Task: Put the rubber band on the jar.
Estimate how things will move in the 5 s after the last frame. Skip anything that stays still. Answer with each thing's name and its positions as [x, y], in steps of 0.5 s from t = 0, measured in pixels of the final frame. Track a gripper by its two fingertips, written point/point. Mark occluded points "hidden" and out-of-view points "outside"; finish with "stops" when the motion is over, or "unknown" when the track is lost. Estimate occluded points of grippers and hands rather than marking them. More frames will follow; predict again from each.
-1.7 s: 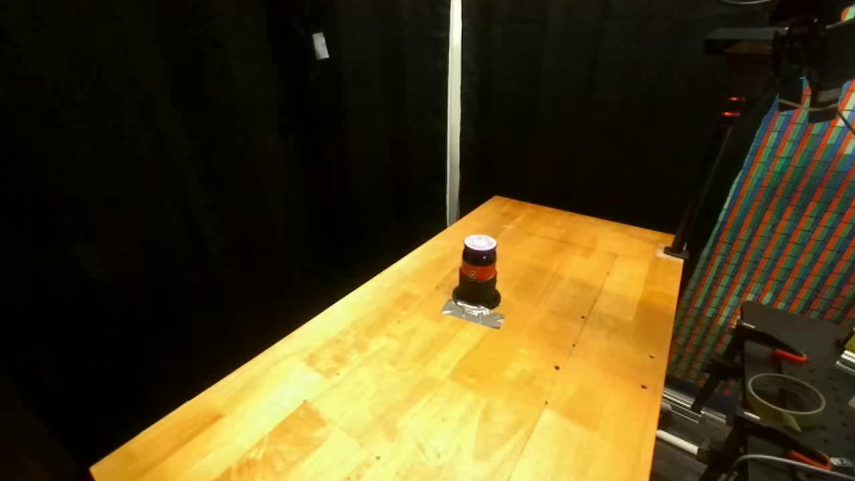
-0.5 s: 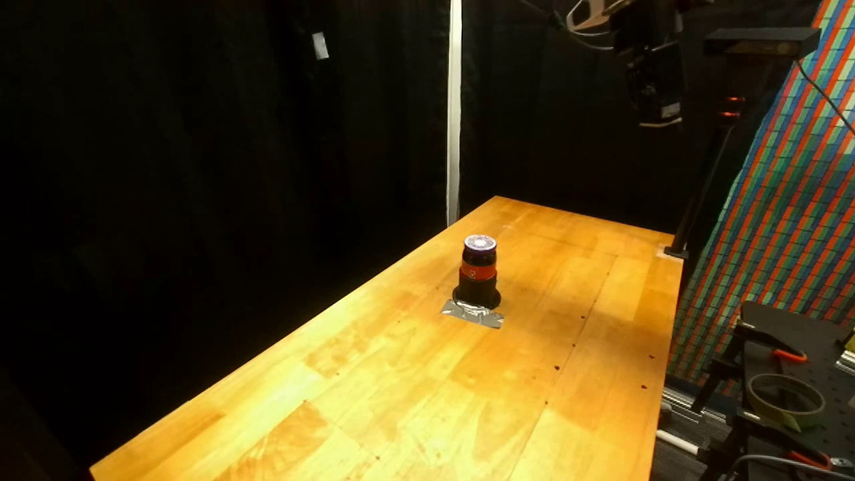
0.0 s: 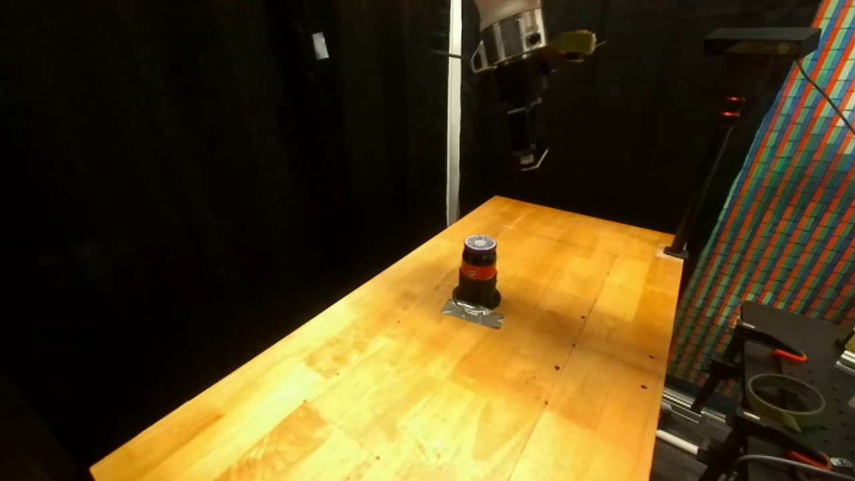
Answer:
black rubber band: [534, 159] [500, 191] [466, 223] [464, 233] [467, 239] [471, 245] [480, 248] [490, 251] [498, 254] [502, 259] [499, 261]
gripper: [544, 160]/[536, 175] [495, 199]/[480, 219] [474, 216]/[457, 234] [473, 233]/[455, 249] [480, 236]/[461, 251] [482, 243]/[464, 258] [484, 241]/[466, 255] [504, 250]/[484, 260] [513, 254]/[492, 263] [516, 262]/[496, 273] [510, 263]/[494, 280]

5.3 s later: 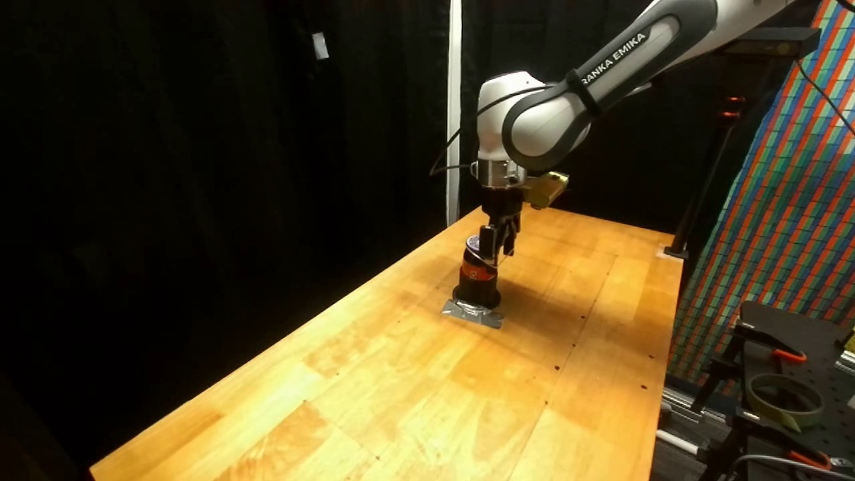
black rubber band: [498, 258] [489, 259] [480, 259] [481, 263] [482, 267] [485, 265] [487, 263] [488, 262] [490, 261] [486, 260] [482, 257]
gripper: [509, 255]/[493, 273] [495, 252]/[481, 271] [487, 249]/[473, 269] [479, 246]/[467, 267] [489, 253]/[479, 275] [490, 254]/[482, 272] [497, 254]/[490, 271] [507, 253]/[503, 270] [515, 258]/[513, 273] [500, 266]/[499, 270] [498, 262]/[497, 264]

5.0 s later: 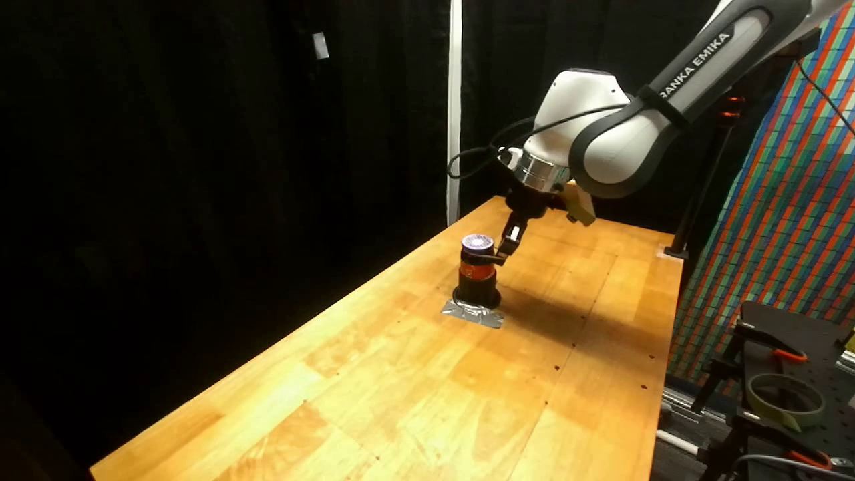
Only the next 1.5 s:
gripper: [498, 262]/[497, 264] [493, 255]/[493, 257] [493, 250]/[493, 252] [486, 226]/[485, 228]

